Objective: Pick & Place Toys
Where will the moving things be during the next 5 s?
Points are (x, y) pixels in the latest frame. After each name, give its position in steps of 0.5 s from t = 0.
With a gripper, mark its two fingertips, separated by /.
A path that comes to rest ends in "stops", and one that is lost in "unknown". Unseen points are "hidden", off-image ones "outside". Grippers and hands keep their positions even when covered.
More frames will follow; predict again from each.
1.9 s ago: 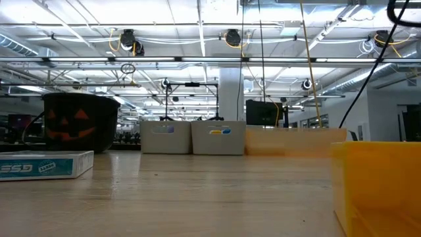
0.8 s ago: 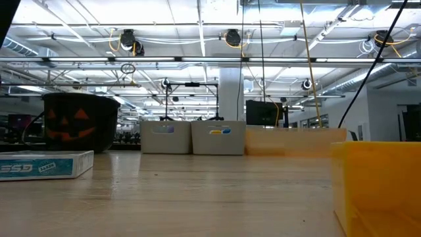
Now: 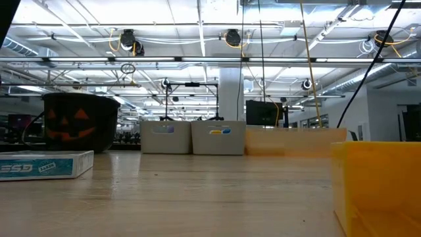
green toy block: hidden hidden hidden hidden (363, 72) (280, 40) (266, 22) (267, 14) (267, 7) stops
robot's left gripper: outside outside outside outside outside outside outside outside outside (270, 1)/outside (266, 13)/outside
robot's right gripper: outside outside outside outside (342, 62)/(341, 81) (268, 32)/(269, 47) (263, 15)/(262, 28) outside/(264, 10) outside/(264, 10) outside/(263, 7) (262, 0)/(262, 11)

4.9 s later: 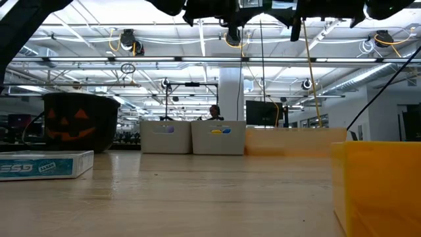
green toy block: (267, 5) (265, 8) (264, 10) (263, 10) (261, 10) (260, 9) (260, 9) (260, 7) (244, 18) (228, 38) (216, 73)
robot's left gripper: (268, 6)/outside (266, 16)/outside (267, 14)/outside (267, 15)/outside (266, 15)/outside (266, 14)/(268, 1) (266, 13)/(268, 0) (267, 11)/outside (259, 4)/outside (225, 53)/(231, 43) (216, 80)/(223, 75)
robot's right gripper: outside/(263, 10) (260, 6)/(261, 16) (261, 2)/(261, 12) (259, 2)/(260, 12) (256, 3)/(256, 13) (256, 4)/(256, 13) (256, 4)/(256, 14) outside/(257, 16) outside/(266, 10) (276, 3)/(277, 21) (275, 30)/(277, 51)

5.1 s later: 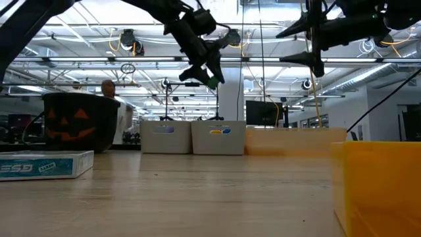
green toy block: (213, 83) (212, 104) (207, 118) (211, 127) (211, 129) hidden hidden hidden hidden hidden hidden
robot's left gripper: (217, 87)/(224, 82) (217, 108)/(223, 106) (213, 120)/(218, 119) (211, 129)/(216, 129) (213, 128)/(220, 126) (212, 135)/(218, 134) (208, 137)/(217, 137) (210, 116)/(219, 114) (211, 51)/(222, 40) outside outside
robot's right gripper: (275, 37)/(278, 58) (274, 37)/(276, 58) (274, 39)/(276, 60) (274, 41)/(277, 61) (274, 41)/(277, 62) (276, 53)/(280, 73) (276, 56)/(281, 75) (276, 53)/(280, 73) (275, 49)/(279, 70) outside/(274, 18) outside

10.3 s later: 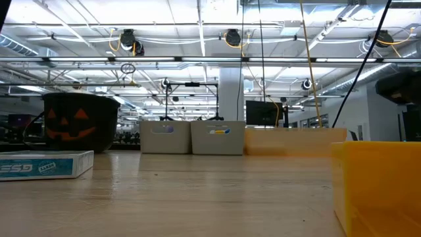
robot's right gripper: outside outside outside outside outside/(321, 8) outside outside outside outside outside outside

